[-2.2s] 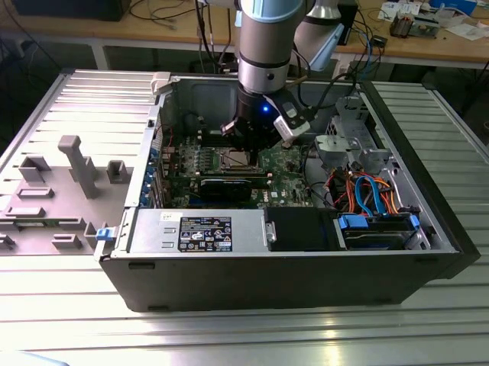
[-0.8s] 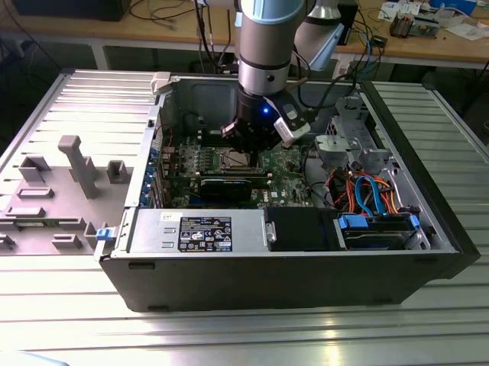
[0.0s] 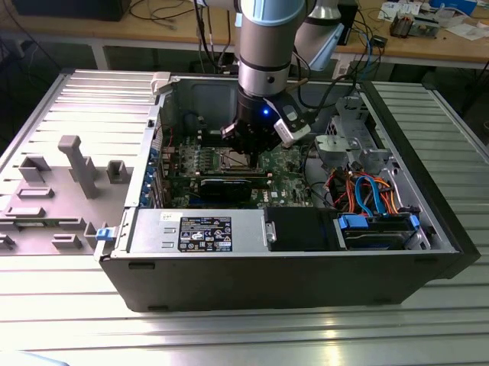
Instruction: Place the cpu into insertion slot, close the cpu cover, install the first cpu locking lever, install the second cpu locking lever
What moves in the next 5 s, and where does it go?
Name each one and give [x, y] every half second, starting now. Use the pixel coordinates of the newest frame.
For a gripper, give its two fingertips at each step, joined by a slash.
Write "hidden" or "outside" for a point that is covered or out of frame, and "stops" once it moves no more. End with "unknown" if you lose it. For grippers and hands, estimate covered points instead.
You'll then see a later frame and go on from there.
gripper: [253, 165]/[252, 165] [252, 164]/[251, 164] [249, 163]/[249, 163] [248, 163]/[248, 163] [248, 163]/[248, 163] [248, 163]/[248, 163] [248, 162]/[248, 162] [243, 164]/[243, 164] [236, 164]/[236, 164] [233, 165]/[233, 165] [230, 166]/[230, 166]

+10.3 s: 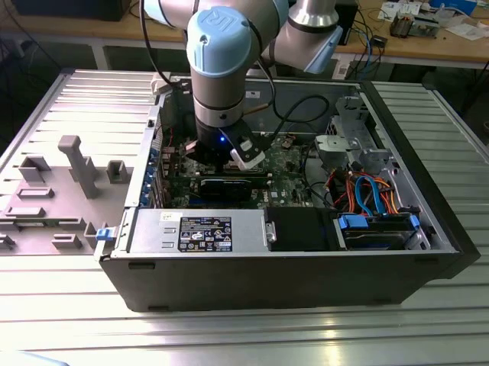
gripper: [220, 170]/[220, 170] [220, 168]/[220, 168] [222, 164]/[221, 164] [226, 162]/[226, 162] [230, 160]/[230, 160] [233, 159]/[232, 159] [235, 156]/[234, 156] [236, 152]/[236, 152] [236, 154]/[236, 154] [236, 156]/[236, 156] [237, 158]/[236, 158]

